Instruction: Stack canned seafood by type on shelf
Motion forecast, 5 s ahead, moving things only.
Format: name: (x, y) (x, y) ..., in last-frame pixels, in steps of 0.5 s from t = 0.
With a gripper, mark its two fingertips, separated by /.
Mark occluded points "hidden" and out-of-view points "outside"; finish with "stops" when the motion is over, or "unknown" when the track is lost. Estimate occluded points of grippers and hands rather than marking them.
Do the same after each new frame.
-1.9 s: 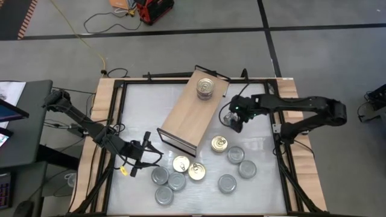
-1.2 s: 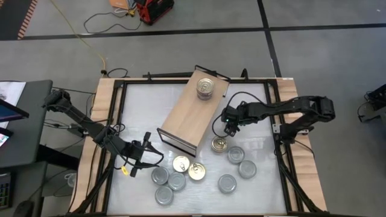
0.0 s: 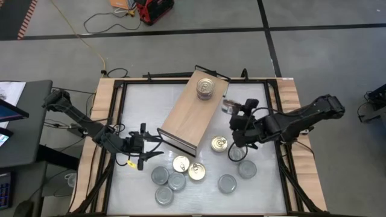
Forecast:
gold-lidded can: (230, 107) (218, 95) (208, 85) (205, 83) (206, 84) (206, 85) (206, 86) (206, 87) (207, 85) stops
robot's left gripper: (164, 141)/(164, 151) (163, 134)/(164, 144) (161, 130)/(162, 140) (161, 131)/(162, 141) (161, 132)/(162, 142) (161, 133)/(162, 143) (161, 133)/(162, 143) (161, 133)/(162, 143) (161, 134)/(161, 144) (162, 138)/(161, 148) (159, 162)/(154, 172)
robot's right gripper: (231, 111)/(235, 103) (218, 95)/(221, 88) (211, 88)/(213, 80) (207, 87)/(208, 80) (209, 90)/(210, 80) (209, 92)/(210, 78) (210, 92)/(210, 79) (211, 95)/(211, 81) (211, 93)/(211, 79) (213, 98)/(214, 83) (219, 131)/(221, 117)

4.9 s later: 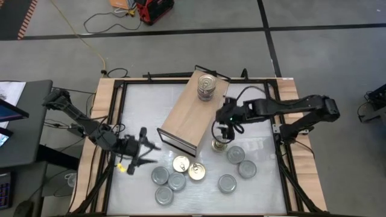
gold-lidded can: (219, 144) (219, 144) (219, 144) (220, 142) (223, 132) (220, 129) (219, 128) (219, 127) (219, 127) (224, 125) (232, 118)
robot's left gripper: (161, 152)/(157, 163) (162, 166)/(157, 176) (162, 171)/(156, 181) (159, 169)/(153, 179) (159, 166)/(154, 176) (160, 164)/(155, 174) stops
robot's right gripper: (217, 127)/(219, 113) (220, 138)/(223, 127) (221, 140)/(224, 131) (223, 137)/(224, 133) (230, 130)/(231, 129) (234, 124)/(236, 121) (220, 130)/(228, 118) (217, 130)/(225, 120) (219, 133)/(223, 126) (225, 131)/(229, 124) (232, 123)/(236, 116)

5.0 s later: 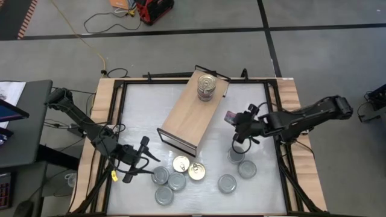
gold-lidded can: (232, 118) (229, 102) (215, 89) (213, 83) (212, 80) (210, 79) stops
robot's left gripper: (160, 162)/(156, 172) (161, 134)/(162, 145) (167, 123)/(165, 133) (169, 104)/(170, 112) (174, 96)/(174, 104) (174, 96)/(175, 104) (174, 99)/(174, 107) (174, 100)/(174, 108) (174, 100)/(174, 108) (176, 91)/(177, 98) (189, 79)/(191, 87)
robot's right gripper: (232, 123)/(236, 116) (229, 103)/(233, 95) (217, 87)/(218, 81) (214, 81)/(213, 75) (216, 78)/(214, 72) (213, 79)/(211, 71) (212, 78)/(209, 67) (213, 79)/(209, 69) (212, 78)/(208, 68) (213, 76)/(209, 66) (215, 74)/(211, 64)

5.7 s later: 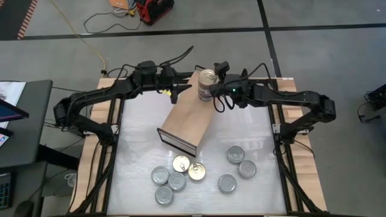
silver can: (160, 175) (160, 175) (160, 175) (160, 175) (160, 175) (160, 175) (161, 175) (161, 170) (159, 152) (156, 136) (155, 128)
robot's left gripper: (189, 77)/(191, 85) (182, 93)/(183, 103) (176, 128)/(175, 139) (164, 151)/(162, 162) (154, 162)/(154, 171) (154, 164)/(156, 170) (154, 167)/(157, 173) (153, 166)/(153, 167) (140, 150)/(140, 150) (144, 135)/(145, 136) (135, 114)/(143, 118)
robot's right gripper: (218, 73)/(215, 63) (229, 82)/(234, 69) (225, 123)/(228, 109) (234, 146)/(236, 134) (230, 141)/(233, 130) (225, 138)/(228, 126) (224, 141)/(227, 130) (223, 143)/(226, 131) stops

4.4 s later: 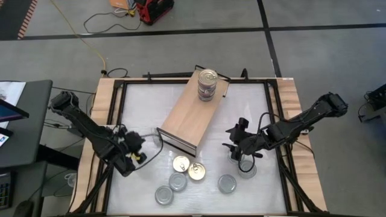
silver can: (156, 137) (155, 129) (154, 127) (154, 128) (153, 129) (151, 129) (148, 129) (149, 126) (155, 121) (165, 122) (174, 122)
robot's left gripper: (145, 139)/(146, 139) (135, 114)/(143, 118) (141, 111)/(148, 116) (148, 119)/(156, 120) (150, 127)/(159, 128) (147, 128)/(156, 129) (146, 128)/(152, 130) (147, 126)/(151, 128) (151, 113)/(156, 115) (162, 109)/(165, 114) (175, 121)/(173, 127)
robot's right gripper: (223, 144)/(226, 132) (221, 144)/(224, 131) (219, 142)/(223, 130) (219, 140)/(222, 128) (219, 141)/(221, 129) (219, 143)/(221, 130) (218, 143)/(220, 130) (218, 143)/(220, 130) (218, 143)/(220, 130) (219, 141)/(222, 128) (221, 134)/(225, 122)

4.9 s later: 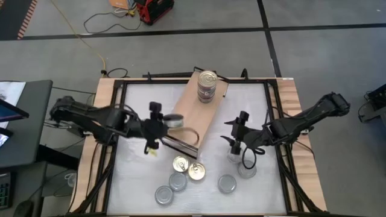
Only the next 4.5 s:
silver can: (173, 122) (178, 122) (184, 123) (187, 125) stops
silver can: (236, 155) (236, 155) (236, 155) (236, 155) (236, 155) (236, 155) (236, 154) (238, 147) (242, 145) (243, 144)
robot's left gripper: (171, 119)/(170, 126) (189, 124)/(186, 128) (189, 118)/(185, 125) (187, 120)/(181, 130) (184, 138)/(179, 152) (173, 163)/(167, 178) (163, 160)/(159, 175) (153, 154)/(149, 169) (149, 146)/(146, 160) (149, 143)/(147, 156)
robot's right gripper: (221, 136)/(224, 124) (220, 133)/(225, 121) (220, 133)/(224, 121) (220, 131)/(225, 119) (225, 142)/(229, 131) (233, 149)/(234, 140) (237, 149)/(237, 145) (237, 140)/(237, 140) (240, 127)/(241, 124) (247, 150)/(246, 136)

